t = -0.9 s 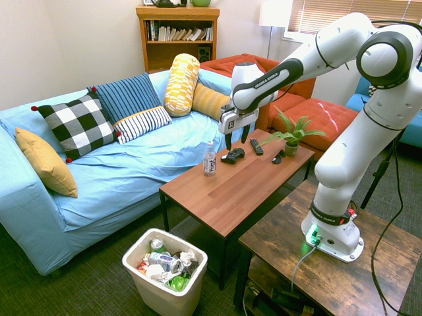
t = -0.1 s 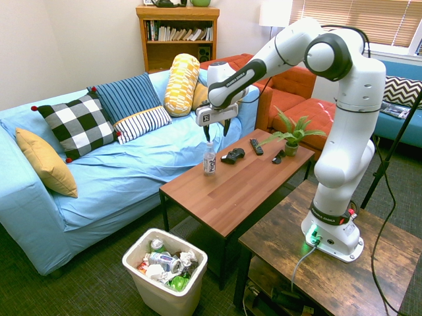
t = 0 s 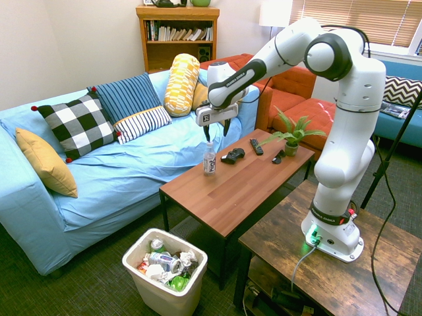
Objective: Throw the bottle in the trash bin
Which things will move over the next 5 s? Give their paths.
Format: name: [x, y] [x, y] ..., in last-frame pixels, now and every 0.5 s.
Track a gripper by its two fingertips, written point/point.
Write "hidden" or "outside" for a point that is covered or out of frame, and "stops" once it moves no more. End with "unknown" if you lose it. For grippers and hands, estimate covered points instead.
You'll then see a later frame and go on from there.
clear plastic water bottle: [210, 160] [210, 160] [210, 160] [210, 159] [211, 159] [200, 166] [182, 178] [166, 191] [167, 217] [165, 230] [161, 261]
robot gripper: [209, 142]/[225, 136] [202, 147]/[218, 142] [201, 151]/[217, 146] [205, 151]/[216, 147] [207, 151]/[215, 147] [196, 158]/[204, 154] [178, 170]/[186, 165] [162, 184]/[169, 177] [162, 211]/[168, 204] [159, 224]/[165, 216] [155, 227]/[165, 214]

